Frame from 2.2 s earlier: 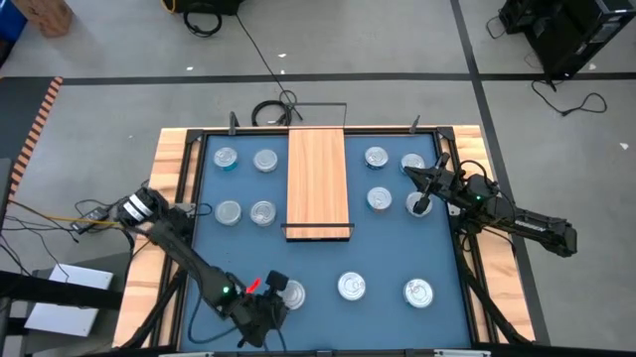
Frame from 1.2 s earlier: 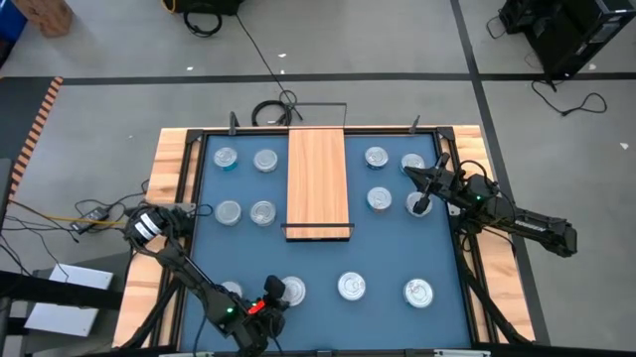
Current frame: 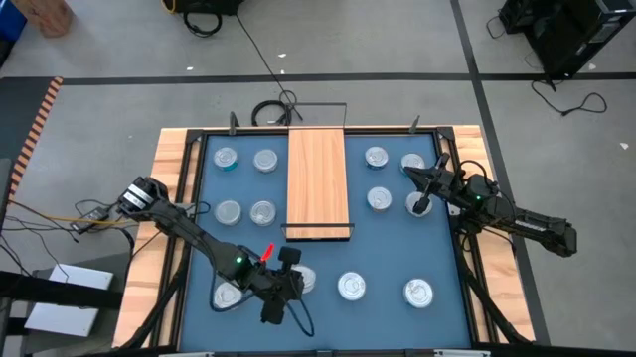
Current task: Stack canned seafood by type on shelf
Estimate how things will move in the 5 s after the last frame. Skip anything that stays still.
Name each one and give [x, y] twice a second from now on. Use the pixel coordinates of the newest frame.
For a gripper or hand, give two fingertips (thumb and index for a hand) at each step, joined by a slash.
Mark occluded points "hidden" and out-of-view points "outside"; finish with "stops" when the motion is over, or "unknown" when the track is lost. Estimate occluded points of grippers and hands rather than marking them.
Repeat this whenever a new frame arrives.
silver seafood can: [302, 280] [302, 280] [302, 280] [302, 280] [303, 279] [304, 278] [305, 277] [309, 279] [317, 269] [328, 224] [341, 167]
robot's left gripper: [303, 288]/[303, 288] [302, 289]/[302, 289] [303, 288]/[303, 288] [303, 288]/[303, 288] [302, 288]/[302, 288] [303, 288]/[303, 288] [305, 286]/[305, 286] [308, 290]/[308, 294] [309, 286]/[309, 287] [308, 250]/[308, 250] [299, 212]/[299, 212]
robot's right gripper: [403, 169]/[404, 167] [404, 173]/[404, 172] [393, 208]/[393, 208] [379, 238]/[379, 237] [340, 286]/[339, 276] [312, 295]/[313, 278] [305, 287]/[306, 274] [308, 289]/[309, 281] [319, 281]/[319, 273] [328, 233]/[327, 225] [343, 173]/[342, 164]

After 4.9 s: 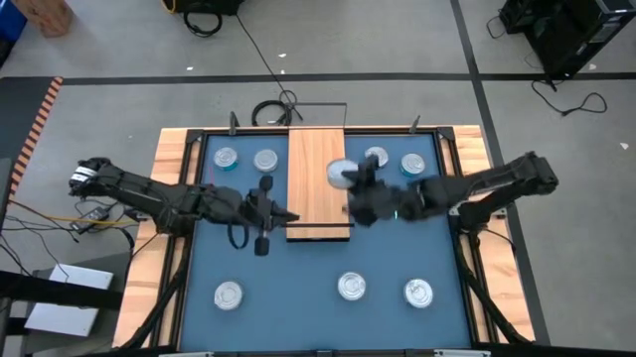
silver seafood can: [342, 174] [337, 140] [333, 140] stops
human hand: outside outside outside [373, 351]/[373, 339] [370, 352]/[374, 338] [369, 352]/[376, 336] [380, 355]/[385, 345] [387, 355]/[388, 345] [388, 353]/[388, 342] outside outside
robot's left gripper: [299, 218]/[299, 218] [299, 193]/[299, 193] [299, 185]/[299, 186] [299, 182]/[299, 182] [299, 184]/[299, 184] [299, 185]/[299, 185] [299, 184]/[299, 184] [301, 184]/[301, 185] [301, 184]/[301, 185] [300, 182]/[300, 182] [302, 189]/[302, 189]
robot's right gripper: [344, 182]/[343, 174] [338, 148]/[337, 138] [333, 147]/[332, 139] [332, 150]/[330, 142] [334, 156]/[332, 145] [333, 157]/[332, 143] [343, 151]/[343, 149] [343, 151]/[343, 151] [341, 147]/[341, 147] [347, 142]/[347, 142] [363, 169]/[363, 169]

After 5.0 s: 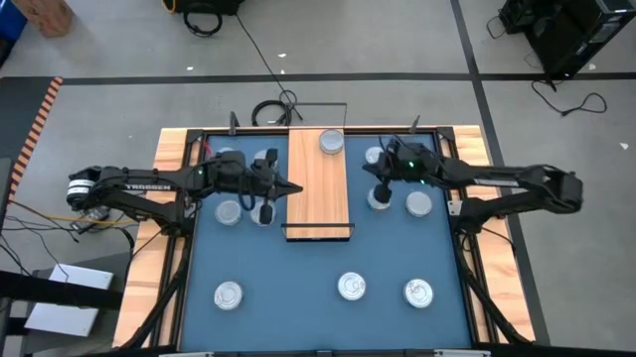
teal can with silver lid: [418, 294] [418, 294] [418, 292] [417, 291] [411, 286] [397, 275] [397, 270] stops
robot's left gripper: [302, 189]/[302, 189] [302, 209]/[302, 209] [299, 230]/[299, 230] [297, 235]/[297, 235] [298, 234]/[298, 234] [297, 234]/[297, 234] [297, 234]/[297, 234] [296, 235]/[296, 235] stops
robot's right gripper: [363, 169]/[363, 169] [375, 215]/[375, 215] [413, 270]/[413, 270] [422, 288]/[422, 288] [400, 268]/[400, 268] [400, 263]/[403, 257] [399, 256]/[400, 253] [399, 254]/[399, 254] [400, 253]/[401, 251] [396, 251]/[397, 247] [395, 254]/[396, 247]

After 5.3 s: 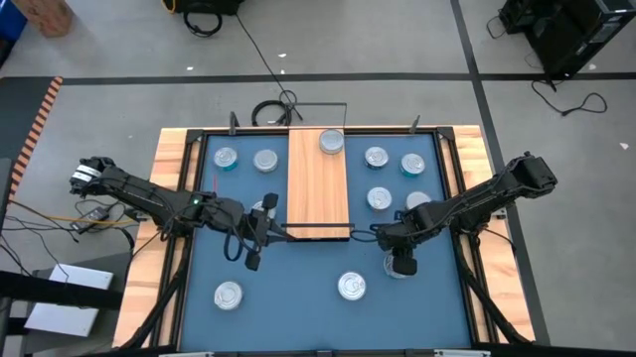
teal can with silver lid: [396, 265] [393, 258] [390, 252] [387, 244] [384, 235] [384, 232] [382, 228] [381, 228] [381, 219] [365, 196] [350, 172]
robot's right gripper: [395, 255]/[395, 247] [395, 255]/[395, 253] [394, 248]/[394, 248] [393, 231]/[393, 231] [387, 227]/[387, 227] [389, 245]/[389, 240] [389, 244]/[388, 237] [388, 243]/[388, 243] [384, 231]/[384, 230] [366, 200]/[366, 200] [355, 178]/[355, 178]

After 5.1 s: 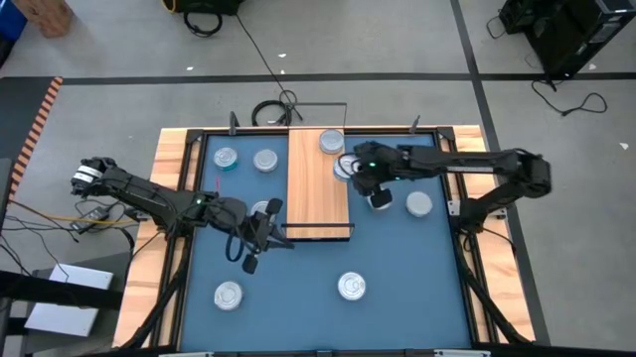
teal can with silver lid: [347, 168] [339, 169] [334, 171] stops
robot's left gripper: [294, 247]/[294, 247] [294, 246]/[294, 247] [294, 246]/[294, 246] [294, 245]/[294, 245] [295, 242]/[295, 242] [289, 239]/[289, 240] [258, 276]/[258, 276] [235, 280]/[234, 282] [232, 282]/[232, 286] [233, 279]/[231, 286] [233, 271]/[231, 279]
robot's right gripper: [353, 178]/[353, 178] [345, 175]/[345, 175] [340, 180]/[340, 180] [339, 179]/[339, 179] [338, 179]/[335, 174] [343, 172]/[342, 167] [364, 197]/[364, 197] [362, 231]/[362, 231] [355, 249]/[355, 245] stops

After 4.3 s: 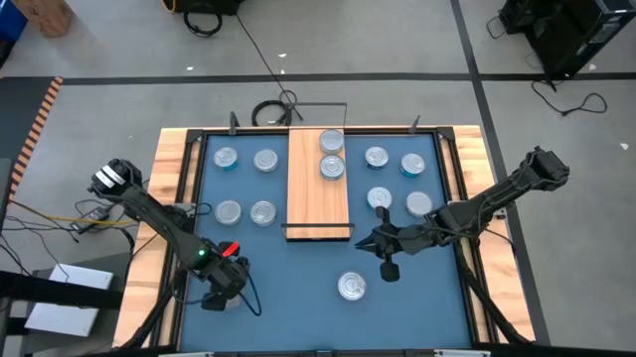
silver seafood can: [229, 296] [230, 294] [233, 294] [234, 297] [236, 299] hidden hidden hidden [264, 276] stops
robot's left gripper: [232, 280]/[230, 287] [234, 278]/[232, 285] [235, 275]/[233, 281] [238, 283]/[238, 283] [247, 291]/[247, 291] [241, 297]/[240, 297] [257, 283]/[257, 283] [271, 271]/[271, 271] [262, 283]/[261, 287] stops

